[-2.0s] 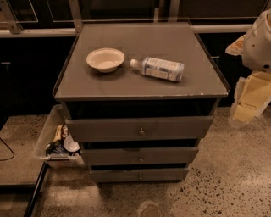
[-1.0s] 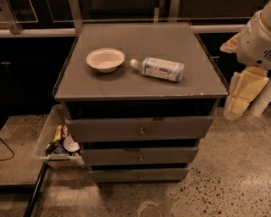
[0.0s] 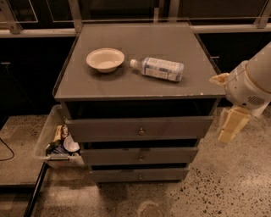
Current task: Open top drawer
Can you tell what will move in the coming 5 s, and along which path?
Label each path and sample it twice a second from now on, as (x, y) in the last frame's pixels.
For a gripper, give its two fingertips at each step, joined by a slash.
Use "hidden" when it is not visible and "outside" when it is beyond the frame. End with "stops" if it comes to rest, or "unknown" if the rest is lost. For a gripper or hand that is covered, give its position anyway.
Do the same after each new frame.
robot gripper with yellow fingers: (210, 80)/(220, 145) (203, 88)/(213, 150) (195, 96)/(207, 155) (187, 103)/(200, 159) (177, 108)/(191, 161) (172, 108)/(186, 158) (171, 107)/(184, 153) (171, 110)/(180, 150) (170, 114)/(176, 142) (171, 119)/(173, 135) (171, 120)/(173, 136)

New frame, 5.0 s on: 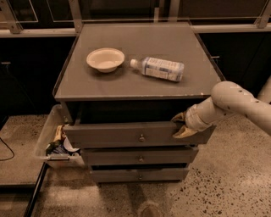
gray wooden drawer with metal knob: (139, 110) (139, 109) (139, 111) (139, 118) (140, 127) (140, 126) (140, 126) (140, 130) (140, 137) (140, 142) (141, 143)
robot gripper with yellow fingers: (171, 120)/(173, 136) (171, 119)/(173, 136) (173, 121)/(177, 144) (179, 129)/(182, 147) (182, 141)/(185, 157) (182, 140)/(185, 156) (181, 140)/(185, 156) (183, 145)/(189, 170) (187, 156)/(191, 172) (189, 162)/(194, 178) (189, 160)/(195, 181)

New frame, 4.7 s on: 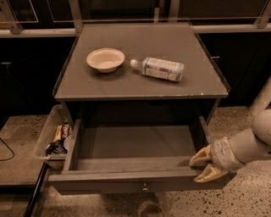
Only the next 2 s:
robot gripper with yellow fingers: (190, 164)/(194, 180) (188, 159)/(195, 181) (186, 153)/(195, 183) (186, 135)/(208, 192) (186, 123)/(213, 186)

